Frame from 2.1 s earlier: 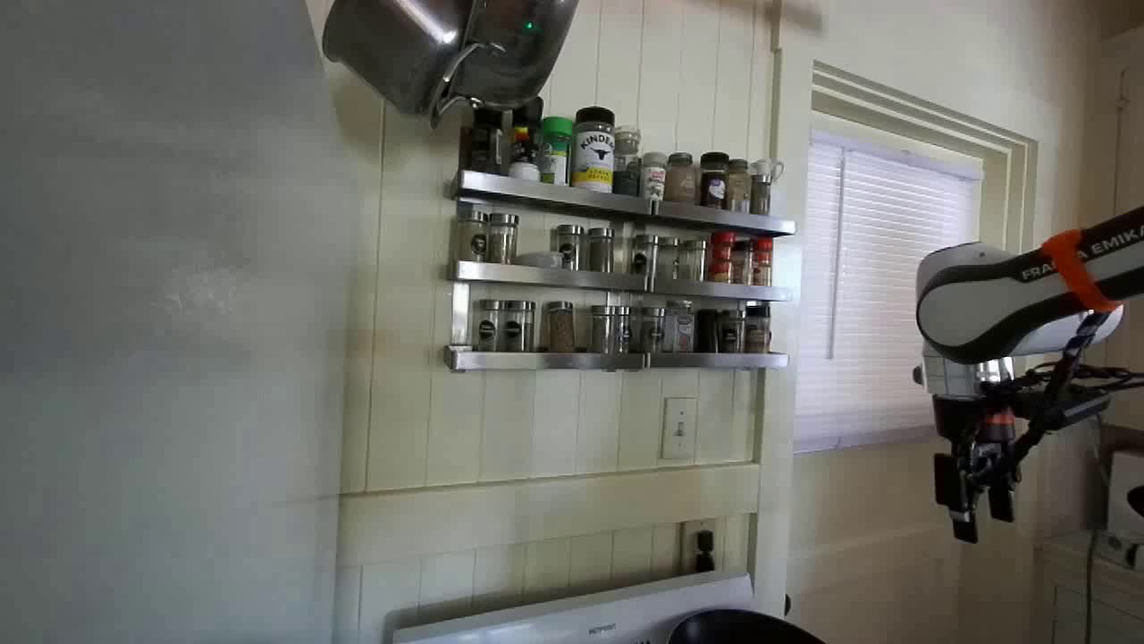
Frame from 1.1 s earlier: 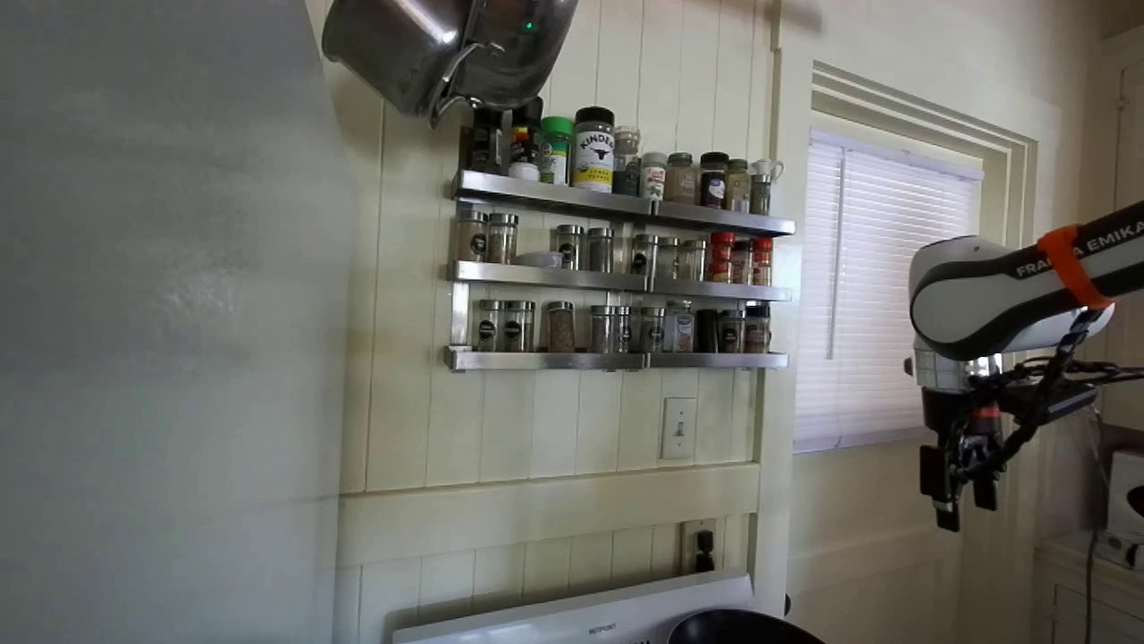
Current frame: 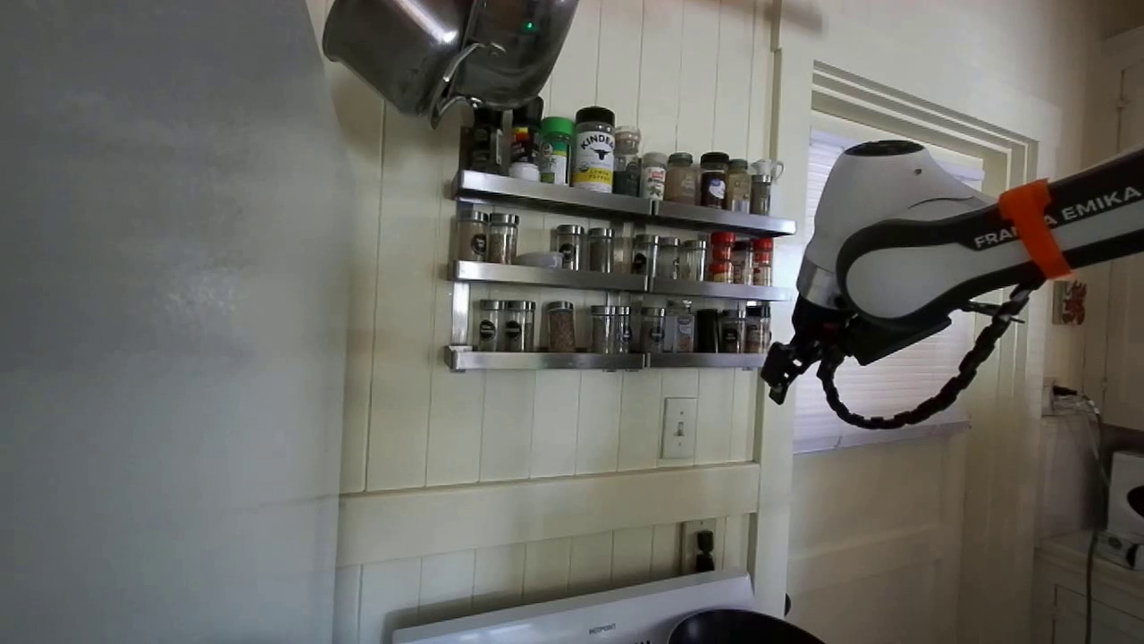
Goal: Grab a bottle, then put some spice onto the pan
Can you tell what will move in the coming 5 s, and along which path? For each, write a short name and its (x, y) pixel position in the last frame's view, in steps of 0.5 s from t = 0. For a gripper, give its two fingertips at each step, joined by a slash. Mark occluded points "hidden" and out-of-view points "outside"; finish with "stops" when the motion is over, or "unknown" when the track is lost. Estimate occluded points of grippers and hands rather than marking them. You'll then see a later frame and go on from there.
gripper: (822, 379)/(779, 400) (798, 334)/(754, 353) (762, 308)/(719, 323) (740, 317)/(700, 329) (740, 304)/(699, 317) (735, 302)/(694, 310) (735, 302)/(694, 310) (733, 302)/(692, 307) (730, 306)/(690, 308) (739, 315)/(699, 317) (722, 331)/(682, 330)

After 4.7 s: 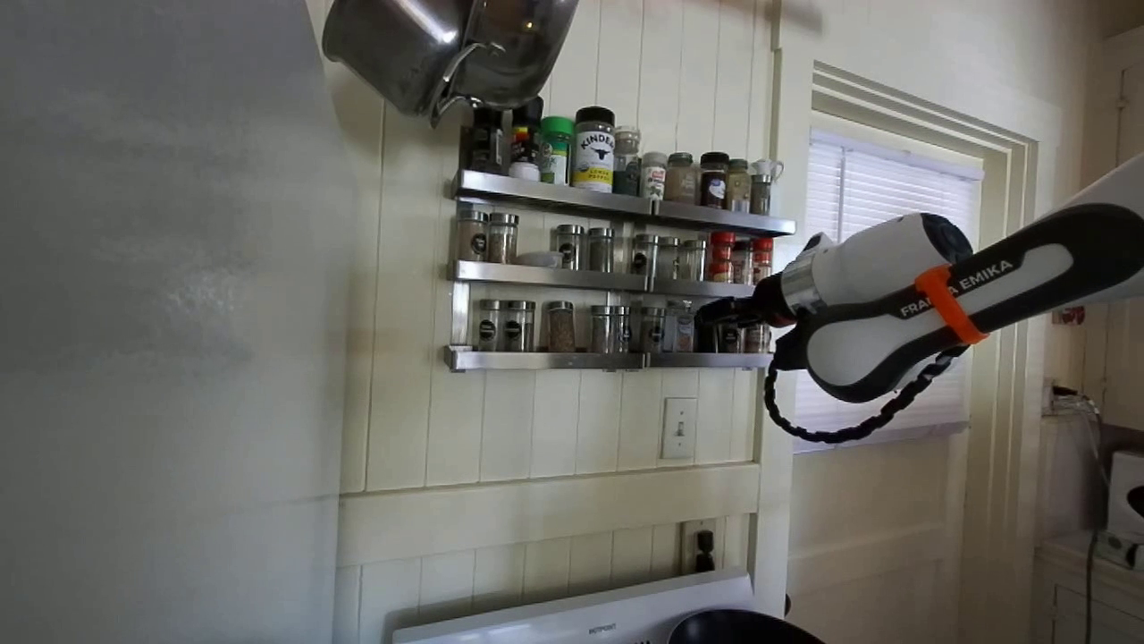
gripper: (736, 323)/(696, 325) (723, 330)/(683, 329) (736, 323)/(697, 322) (732, 326)/(693, 325) (724, 328)/(686, 331) (709, 332)/(672, 337) (695, 336)/(667, 341) (679, 339)/(660, 343) stops

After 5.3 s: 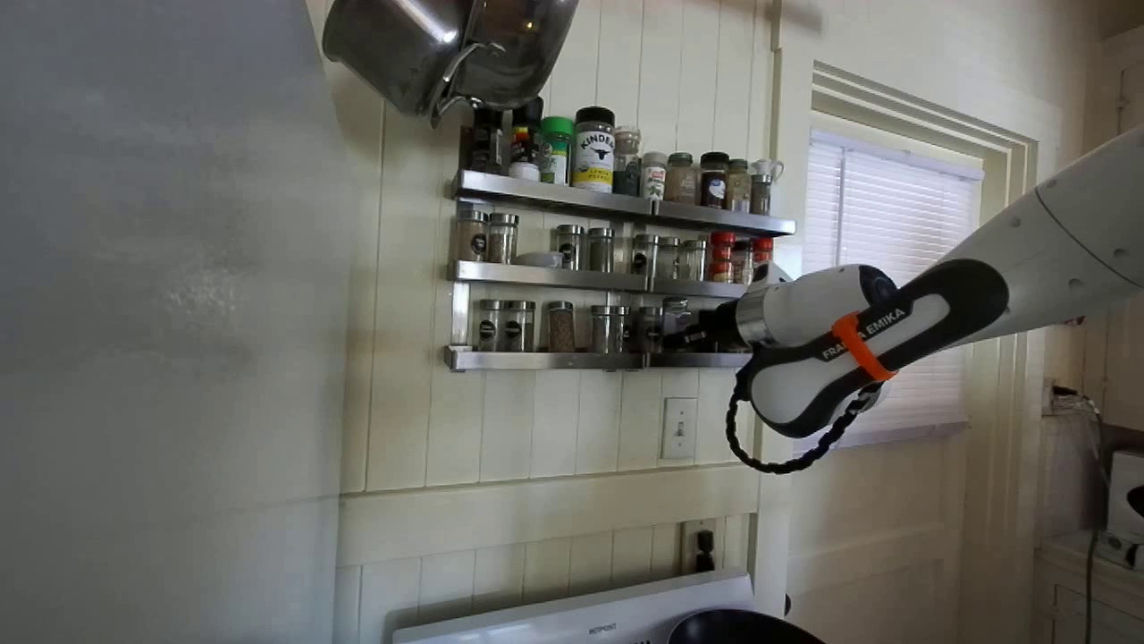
glass spice jar with silver lid: (676, 329) (680, 329) (683, 327) (683, 327) (684, 327) (686, 327) (689, 327) (690, 326) (690, 326) (691, 326) (701, 326)

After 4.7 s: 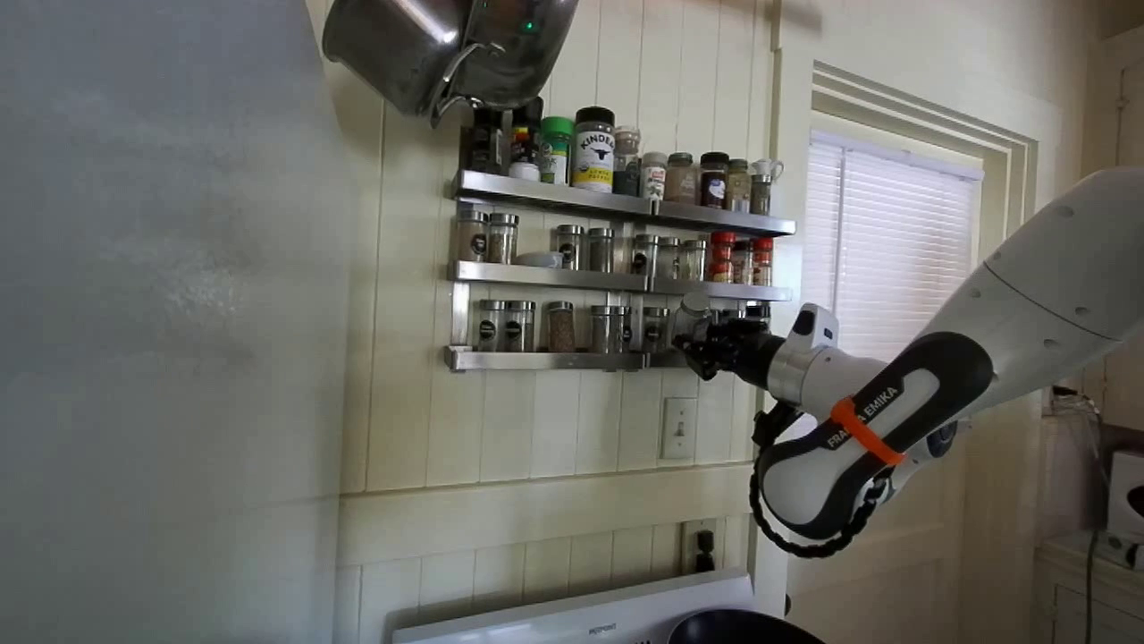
glass spice jar with silver lid: (692, 326) (709, 327) (735, 375) (762, 426) (813, 517) hidden (846, 601) (851, 591) (849, 625) hidden hidden
gripper: (695, 328)/(676, 341) (715, 331)/(694, 341) (739, 367)/(714, 375) (771, 436)/(746, 444) (828, 518)/(806, 530) (870, 570)/(851, 592) (843, 573)/(833, 603) (858, 571)/(857, 604) (859, 631)/outside outside outside

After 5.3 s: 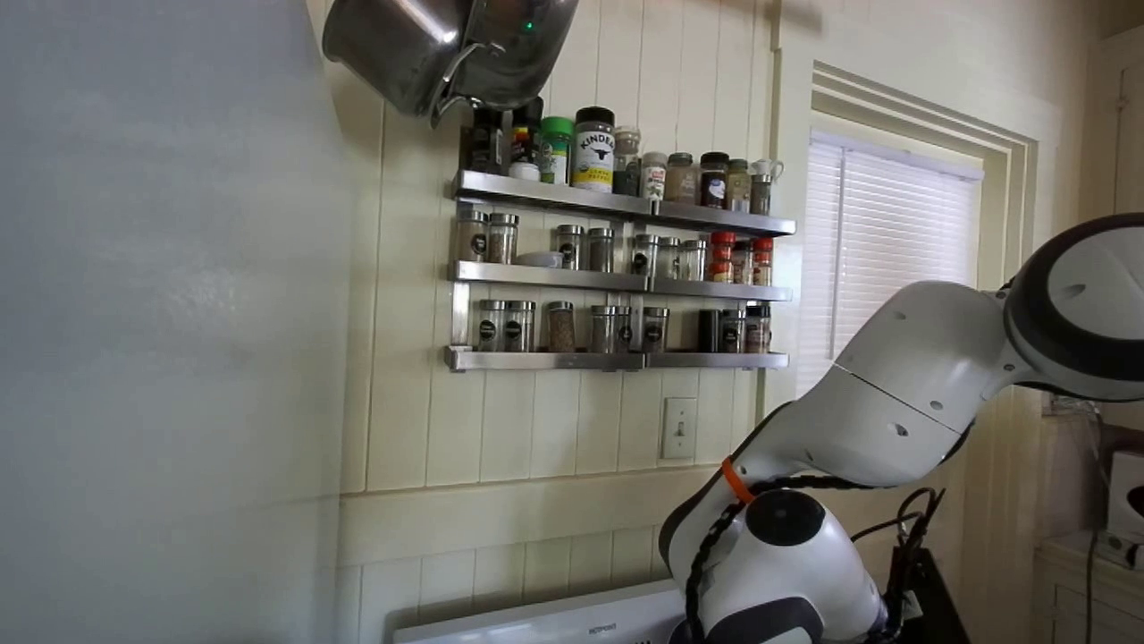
glass spice jar with silver lid: hidden hidden hidden hidden hidden hidden hidden hidden (812, 567) (789, 604) (760, 627)
gripper: outside outside (978, 637)/outside (901, 541)/(918, 577) (872, 545)/(887, 582) (887, 539)/(902, 574) (859, 537)/(869, 572) (849, 524)/(853, 559) (847, 542)/(851, 576) (789, 601)/(798, 637) outside

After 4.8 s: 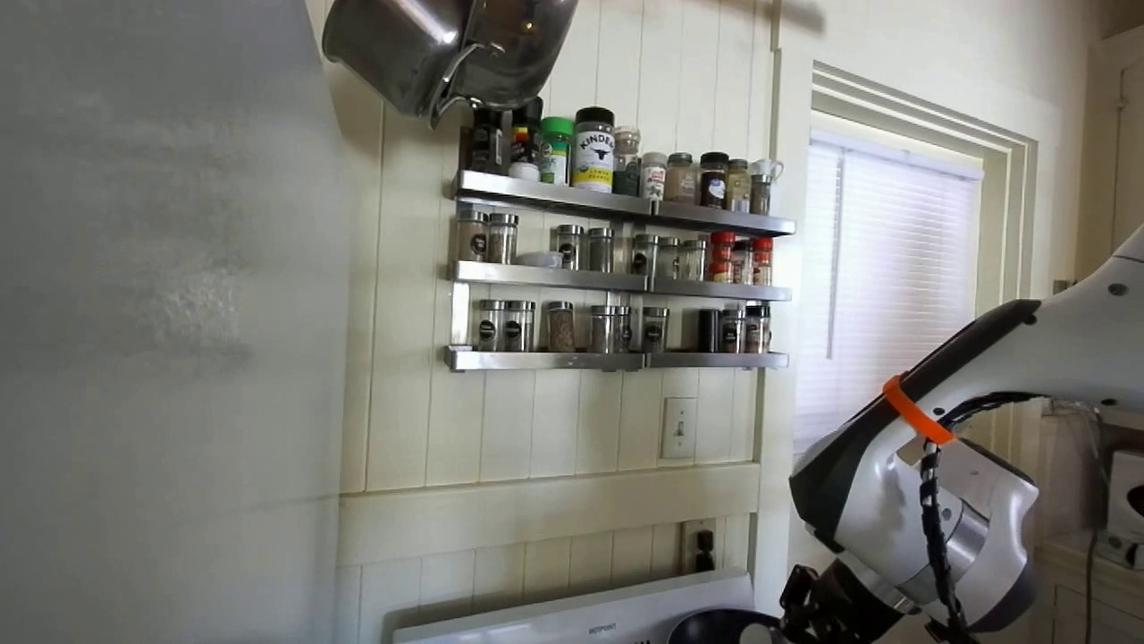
glass spice jar with silver lid: (767, 640) (750, 607) (734, 573) (720, 545) (747, 592) hidden hidden hidden hidden hidden hidden
gripper: outside outside (732, 581)/(752, 616) (713, 529)/(728, 566) (736, 581)/(754, 617) outside outside outside outside outside outside

